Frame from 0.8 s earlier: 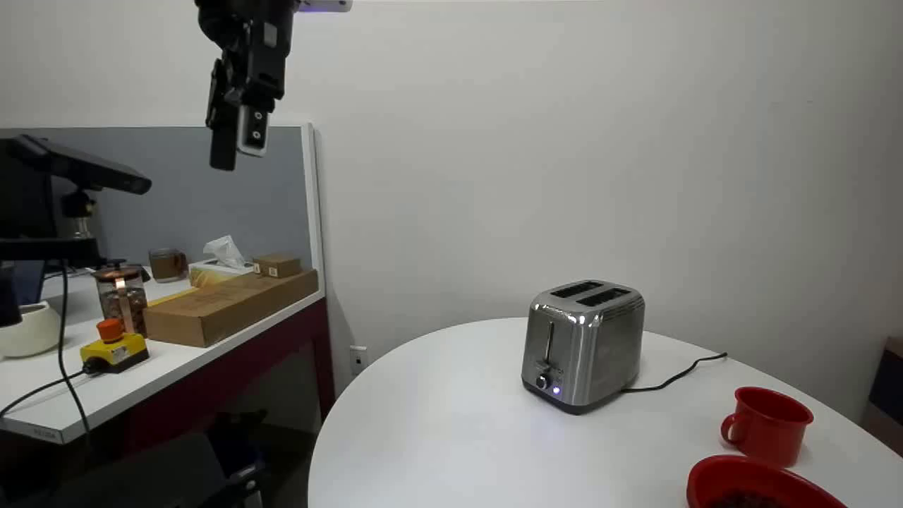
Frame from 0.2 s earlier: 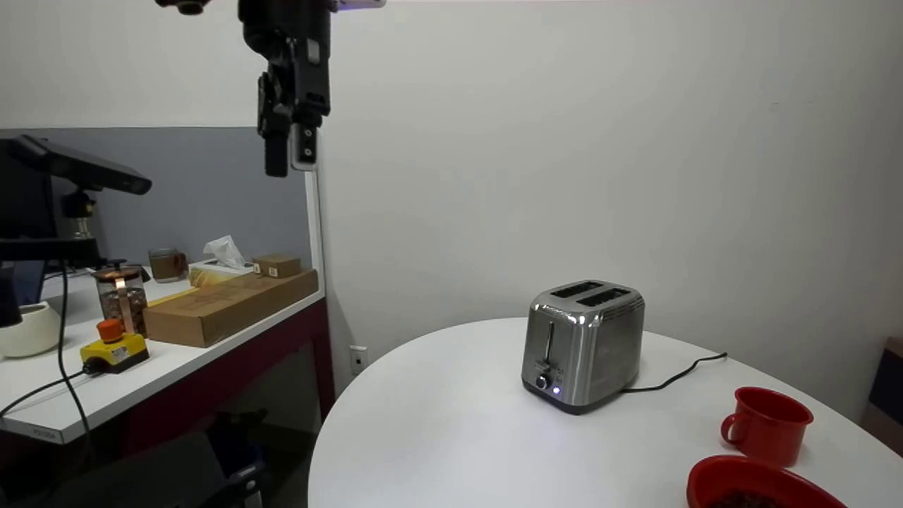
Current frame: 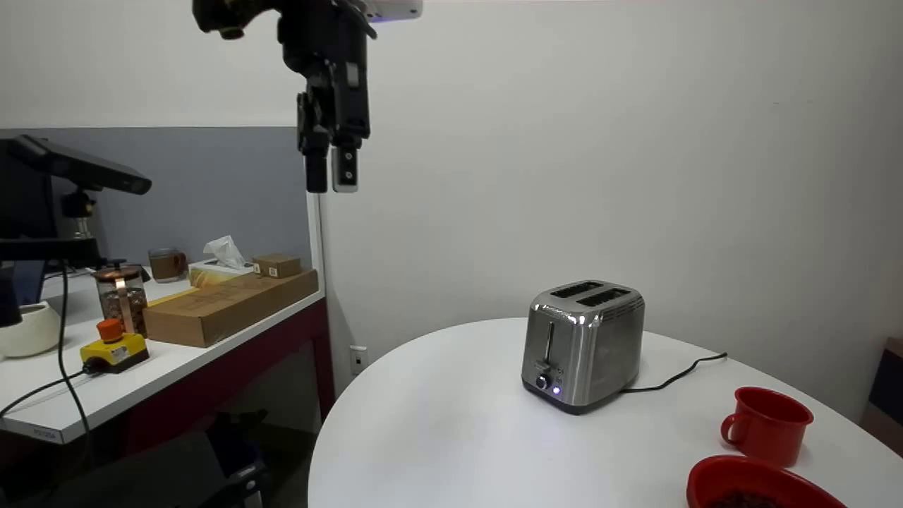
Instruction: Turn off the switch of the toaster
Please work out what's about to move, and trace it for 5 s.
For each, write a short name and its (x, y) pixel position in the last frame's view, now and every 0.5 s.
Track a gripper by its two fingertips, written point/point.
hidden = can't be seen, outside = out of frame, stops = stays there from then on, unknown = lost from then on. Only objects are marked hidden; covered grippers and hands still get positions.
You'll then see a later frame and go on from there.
gripper: (346, 191)/(321, 192) (451, 273)/(411, 269) (518, 341)/(466, 335) (556, 385)/(506, 377) (567, 394)/(523, 385) (561, 410)/(523, 394) (561, 415)/(524, 397) (558, 413)/(519, 397) (563, 409)/(518, 395) (590, 422)/(540, 408) (589, 418)/(541, 405)

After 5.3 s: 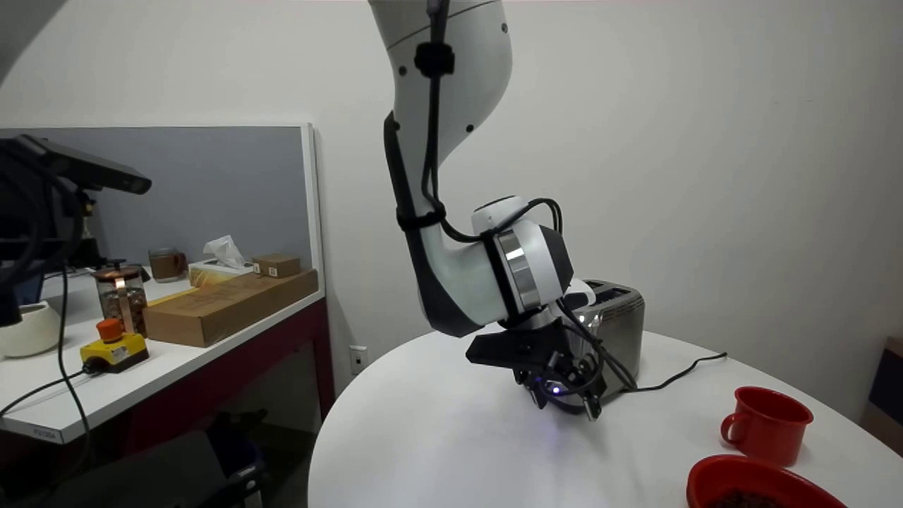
gripper: (591, 418)/(543, 406) (601, 411)/(554, 400) (599, 410)/(553, 400) (597, 413)/(551, 402) (602, 399)/(557, 389) (593, 406)/(548, 396) (602, 400)/(557, 393) (561, 422)/(517, 415) (545, 407)/(497, 399) (552, 344)/(507, 332) (555, 290)/(509, 281)

